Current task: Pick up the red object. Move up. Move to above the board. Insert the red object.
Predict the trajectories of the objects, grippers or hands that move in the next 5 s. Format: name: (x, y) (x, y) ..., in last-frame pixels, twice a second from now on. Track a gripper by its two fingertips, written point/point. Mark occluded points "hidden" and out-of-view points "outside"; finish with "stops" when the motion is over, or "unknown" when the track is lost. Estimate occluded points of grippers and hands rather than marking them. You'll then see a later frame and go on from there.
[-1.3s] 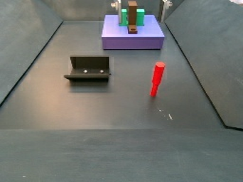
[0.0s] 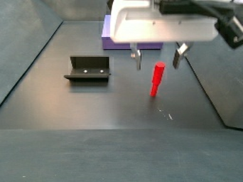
red peg: (157, 79) (157, 79) (157, 79) (157, 78) (156, 78) (155, 75) (154, 72) (156, 57) (167, 16) hidden hidden
gripper: (138, 67)/(172, 66) (139, 74)/(172, 74) (140, 75)/(174, 74) (147, 76)/(167, 76) (148, 75)/(163, 76) (146, 73)/(161, 73) (146, 69)/(161, 69) (148, 53)/(165, 53) outside outside outside

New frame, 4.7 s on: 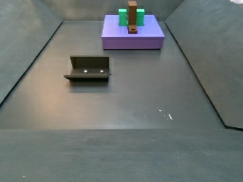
red peg: hidden hidden hidden hidden hidden hidden (128, 4) (129, 8) (131, 11) (132, 14) (133, 17)
gripper: outside outside outside outside outside outside outside (122, 1)/(132, 1) (125, 5)/(136, 5) (126, 9)/(136, 9) (127, 12)/(137, 12)

